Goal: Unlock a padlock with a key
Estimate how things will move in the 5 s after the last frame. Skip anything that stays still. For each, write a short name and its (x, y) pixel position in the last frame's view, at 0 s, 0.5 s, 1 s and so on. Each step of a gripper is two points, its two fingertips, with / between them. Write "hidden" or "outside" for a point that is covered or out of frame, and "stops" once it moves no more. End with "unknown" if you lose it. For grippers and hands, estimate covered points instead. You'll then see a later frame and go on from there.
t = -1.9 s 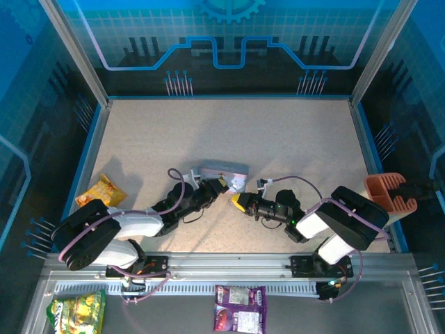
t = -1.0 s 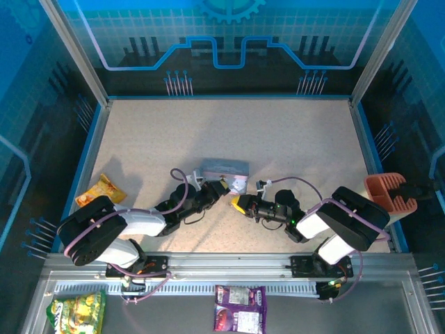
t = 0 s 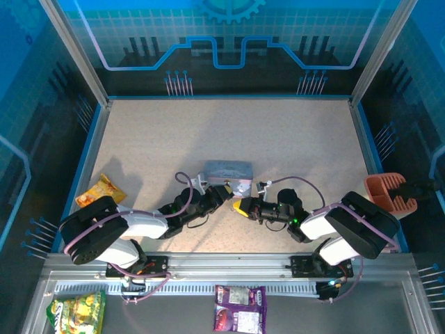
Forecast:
light blue tin box: (228, 178) (228, 179) (228, 179) (228, 178) (229, 178) (231, 178) (235, 177) (238, 181) (236, 184) stops
small black padlock: (229, 189) (229, 189) (230, 189) (231, 189) (232, 189) (234, 188) (238, 187) (240, 188) (238, 193) stops
small metal key with ring: (233, 200) (233, 200) (235, 199) (237, 198) (239, 197) (242, 195) (244, 194) (245, 197) (242, 202) (239, 203) (238, 203)
robot's left gripper: (230, 189)/(231, 188) (230, 189)/(231, 188) (230, 188)/(231, 187) (231, 187)/(232, 186) (232, 188)/(233, 187) (234, 187)/(235, 186) (239, 184)/(240, 183) (241, 186)/(242, 185) (236, 189)/(237, 188) (234, 192)/(235, 190) (233, 192)/(234, 190)
robot's right gripper: (236, 203)/(236, 203) (237, 202)/(237, 202) (239, 199)/(239, 199) (241, 196)/(241, 196) (244, 193)/(244, 193) (247, 191)/(247, 191) (248, 189)/(248, 189) (250, 190)/(253, 194) (251, 196)/(258, 192) (242, 213)/(248, 205) (240, 207)/(245, 200)

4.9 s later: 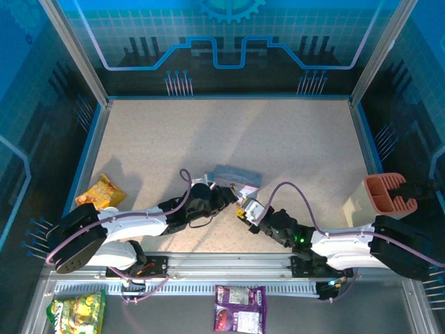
light blue tin box: (236, 184) (236, 184) (236, 184) (234, 184) (233, 184) (231, 184) (229, 184) (228, 184) (227, 184) (225, 179) (227, 170)
small black padlock: (235, 193) (235, 193) (234, 193) (233, 193) (229, 198) (224, 204) (221, 207) (219, 208) (216, 209) (214, 203) (222, 195)
small metal key with ring: (238, 203) (238, 203) (238, 202) (236, 202) (230, 207) (224, 212) (221, 215) (219, 217) (218, 218) (216, 212) (219, 203)
robot's left gripper: (233, 192)/(234, 191) (233, 192)/(234, 190) (233, 191)/(234, 190) (232, 190)/(233, 189) (228, 192)/(230, 192) (220, 196)/(222, 196) (216, 205)/(221, 205) (195, 190)/(212, 191) (170, 177)/(188, 174) (176, 179)/(194, 177) (177, 171)/(196, 169)
robot's right gripper: (240, 207)/(245, 200) (239, 204)/(243, 200) (239, 202)/(240, 201) (237, 202)/(237, 202) (234, 207)/(237, 205) (241, 208)/(250, 205) (241, 206)/(250, 204) (242, 205)/(251, 202) (226, 214)/(237, 211) (221, 209)/(232, 207) (239, 185)/(250, 187)

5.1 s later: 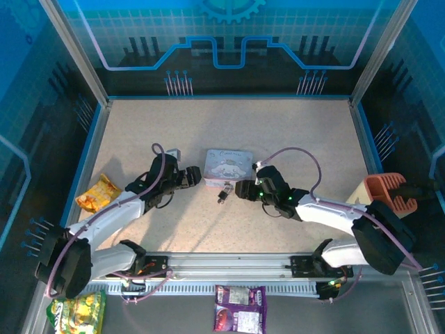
light blue tin box: (228, 168) (228, 168) (228, 168) (228, 168) (228, 168) (228, 168) (230, 168) (234, 166) (236, 163) (238, 162) (240, 162)
small black padlock: (224, 193) (224, 193) (224, 193) (224, 193) (223, 192) (221, 190) (225, 191) (229, 188) (233, 183) (237, 181) (242, 181)
small metal key with ring: (220, 201) (220, 201) (219, 201) (219, 200) (217, 199) (214, 198) (219, 200) (222, 196) (230, 190) (236, 187) (240, 186)
robot's left gripper: (177, 172)/(196, 169) (185, 164)/(202, 161) (195, 166)/(211, 162) (198, 167)/(213, 163) (198, 167)/(213, 163) (197, 168)/(213, 163) (199, 168)/(214, 164) (205, 170)/(219, 165) (209, 168)/(223, 162) stops
robot's right gripper: (239, 185)/(250, 186) (227, 199)/(238, 198) (226, 197)/(236, 199) (226, 195)/(233, 196) (222, 190)/(228, 191) (221, 191)/(226, 192) (229, 192)/(229, 192) (233, 189)/(233, 189) (236, 184)/(236, 185) (245, 183)/(245, 183) (249, 183)/(249, 183)

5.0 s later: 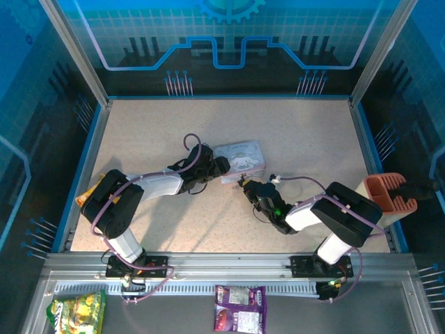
light blue tin box: (240, 162) (241, 162) (242, 163) (243, 163) (245, 163) (248, 164) (254, 164) (260, 162) (256, 165) (250, 166) (250, 165)
small black padlock: (242, 181) (244, 182) (246, 182) (246, 182) (249, 182) (253, 183) (259, 183) (263, 182) (258, 185) stops
small metal key with ring: (240, 186) (242, 186) (244, 187) (244, 186) (247, 187) (250, 188) (254, 187) (258, 186) (253, 189) stops
robot's left gripper: (212, 168)/(226, 163) (211, 169)/(226, 163) (211, 169)/(226, 163) (212, 169)/(226, 163) (212, 169)/(226, 163) (213, 169)/(227, 164) (213, 169)/(227, 164) (211, 177)/(226, 171) (228, 151)/(247, 151) (232, 151)/(251, 154) (230, 152)/(249, 154)
robot's right gripper: (249, 183)/(249, 183) (252, 184)/(252, 184) (253, 184)/(253, 184) (254, 183)/(254, 183) (257, 184)/(257, 184) (261, 186)/(261, 186) (264, 183)/(264, 183) (273, 184)/(273, 184) (258, 188)/(258, 188) (261, 186)/(261, 186) (263, 182)/(263, 182)

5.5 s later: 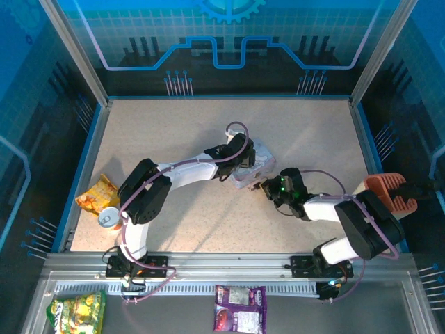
small black padlock: (259, 184) (264, 187) (264, 198) (266, 212) (272, 216) stops
small metal key with ring: (253, 189) (260, 193) (263, 206) (264, 220) (268, 223) stops
robot's left gripper: (230, 151)/(249, 153) (228, 154)/(247, 155) (187, 176)/(211, 179) (165, 183)/(189, 184) (159, 182)/(184, 182) (156, 162)/(182, 165) (147, 159)/(172, 161) (140, 159)/(164, 159) (138, 154)/(162, 151) stops
robot's right gripper: (264, 185)/(264, 185) (274, 185)/(274, 185) (270, 198)/(270, 198) (268, 212)/(273, 213) (275, 199)/(288, 200) (281, 176)/(307, 171) (283, 170)/(308, 165) (286, 163)/(312, 160) (293, 159)/(318, 159) stops

